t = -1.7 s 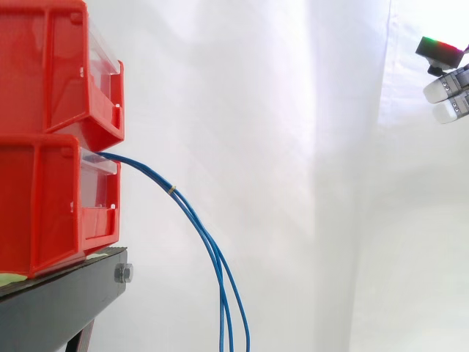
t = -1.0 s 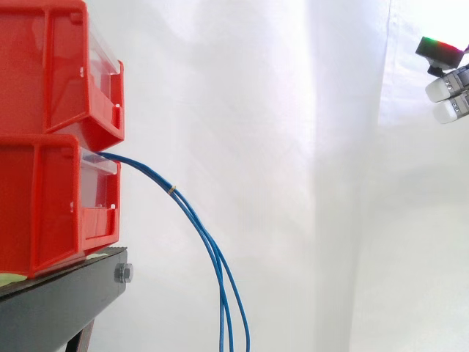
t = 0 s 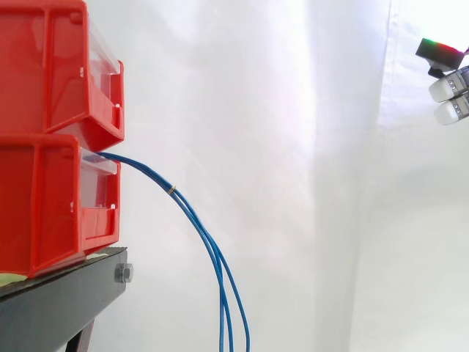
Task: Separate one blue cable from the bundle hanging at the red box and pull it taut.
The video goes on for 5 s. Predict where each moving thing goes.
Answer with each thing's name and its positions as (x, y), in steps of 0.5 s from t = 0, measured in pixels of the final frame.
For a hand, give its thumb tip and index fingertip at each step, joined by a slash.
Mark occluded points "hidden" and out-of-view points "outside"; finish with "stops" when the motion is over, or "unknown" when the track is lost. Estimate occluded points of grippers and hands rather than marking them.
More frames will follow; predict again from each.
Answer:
five-fingered robot hand: (468, 0)/(437, 28) (468, 13)/(431, 82) (468, 41)/(403, 131) (439, 67)/(361, 151) (396, 93)/(314, 171) (334, 133)/(254, 213) (298, 163)/(218, 245) (288, 169)/(196, 252) (275, 173)/(180, 255) (271, 163)/(175, 243) (267, 164)/(169, 239)

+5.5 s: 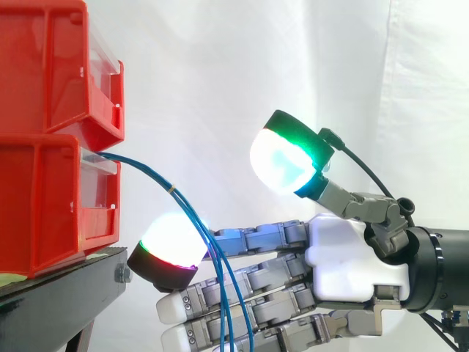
blue cable: (199, 224) (196, 225) (197, 224) (199, 223) (205, 221) (212, 219) (217, 218) (223, 217) (225, 216) (223, 216) (221, 215)
blue cable: (203, 224) (202, 224) (204, 222) (206, 220) (211, 217) (216, 214) (222, 212) (228, 210) (231, 210) (228, 213) (225, 218)
blue cable: (198, 225) (197, 224) (200, 222) (202, 219) (207, 217) (214, 214) (220, 213) (227, 210) (230, 209) (226, 212) (223, 217)
five-fingered robot hand: (265, 161)/(163, 235) (265, 161)/(159, 236) (261, 153)/(152, 228) (258, 145)/(146, 220) (257, 145)/(149, 213) (254, 159)/(160, 209) (248, 178)/(173, 208) (245, 183)/(187, 208) (243, 171)/(193, 208) (240, 177)/(190, 212) (242, 196)/(192, 221)

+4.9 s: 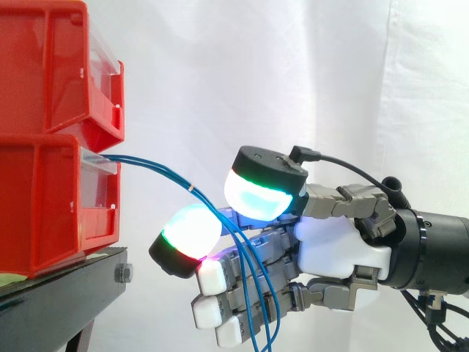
blue cable: (219, 216) (230, 211) (233, 213) (237, 208) (246, 199) (252, 196) (252, 196) (252, 196) (253, 196) (261, 192) (267, 190)
blue cable: (224, 219) (233, 214) (235, 213) (239, 209) (248, 200) (254, 196) (254, 196) (254, 196) (255, 195) (263, 192) (269, 190)
blue cable: (221, 218) (232, 213) (235, 214) (240, 211) (250, 203) (256, 200) (255, 199) (255, 198) (257, 198) (267, 196) (275, 195)
five-fingered robot hand: (242, 199)/(189, 222) (241, 186)/(204, 219) (241, 205)/(209, 219) (247, 203)/(214, 214) (259, 189)/(221, 205) (270, 182)/(226, 201) (273, 198)/(227, 201) (264, 180)/(227, 201) (257, 178)/(229, 201) (257, 168)/(236, 196) (258, 174)/(240, 193)

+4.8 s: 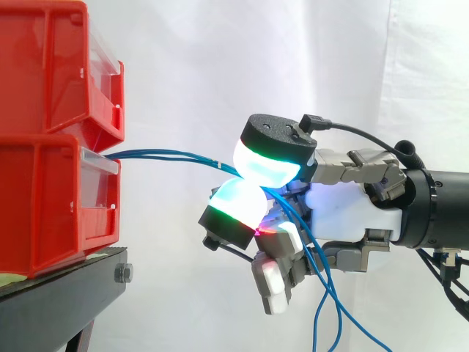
blue cable: (267, 191) (267, 188) (268, 182) (269, 176) (270, 175) (270, 177) (268, 184) (257, 203) (245, 208) (234, 214) (224, 218)
blue cable: (269, 191) (269, 189) (271, 183) (272, 177) (273, 175) (274, 177) (271, 183) (256, 204) (245, 209) (234, 214) (224, 218)
blue cable: (276, 195) (274, 194) (276, 188) (277, 182) (278, 181) (277, 182) (273, 188) (255, 206) (244, 211) (233, 215) (222, 219)
five-fingered robot hand: (251, 168)/(241, 193) (268, 184)/(238, 192) (259, 169)/(238, 185) (250, 155)/(237, 178) (250, 134)/(237, 176) (246, 140)/(236, 177) (244, 157)/(236, 185) (254, 196)/(242, 217) (245, 201)/(232, 223) (236, 206)/(221, 229) (229, 211)/(213, 235)

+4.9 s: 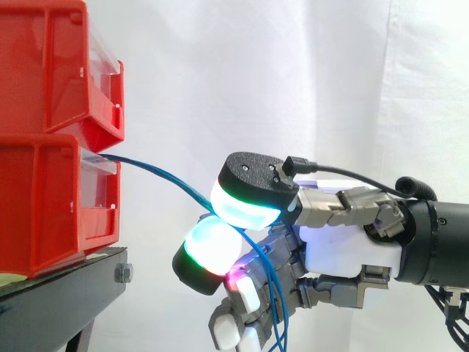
blue cable: (224, 218) (222, 219) (220, 220) (217, 222) (217, 223) (220, 224) (220, 225) (217, 226) (221, 230) (225, 230) (232, 226)
blue cable: (225, 218) (222, 221) (219, 224) (216, 226) (216, 227) (217, 228) (217, 227) (215, 227) (210, 241) (221, 234) (226, 232)
blue cable: (224, 219) (217, 223) (211, 227) (203, 233) (191, 242) (207, 233) (192, 243) (191, 244) (224, 236) (218, 243) (223, 237)
five-fingered robot hand: (229, 210)/(213, 234) (228, 217)/(210, 239) (226, 223)/(207, 244) (229, 238)/(205, 248) (242, 262)/(204, 248) (232, 209)/(207, 253) (249, 273)/(210, 253) (235, 242)/(206, 253) (221, 245)/(203, 268) (245, 268)/(212, 281) (243, 232)/(221, 281)

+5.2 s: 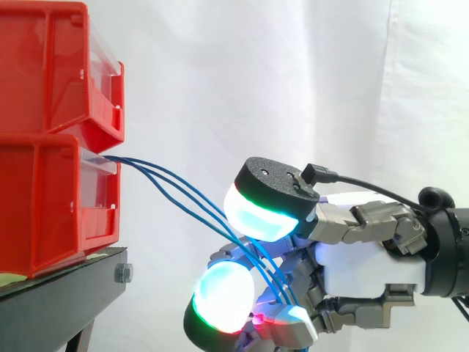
blue cable: (234, 224) (252, 209) (255, 212) (254, 210) (257, 208) (264, 206) (267, 203) (267, 199) (267, 201) (266, 202) (264, 198)
blue cable: (228, 231) (244, 219) (247, 219) (246, 219) (251, 215) (262, 209) (260, 217) (264, 208) (267, 202) (250, 209) (209, 219)
blue cable: (224, 235) (242, 217) (245, 218) (243, 218) (248, 215) (259, 211) (256, 222) (249, 228) (263, 209) (247, 212) (204, 223)
five-fingered robot hand: (242, 218)/(225, 282) (265, 200)/(248, 260) (267, 205)/(250, 261) (265, 196)/(247, 253) (263, 192)/(248, 238) (266, 201)/(254, 222) (274, 210)/(257, 220) (292, 217)/(259, 218) (276, 182)/(257, 219) (270, 194)/(256, 219) (283, 206)/(257, 218)

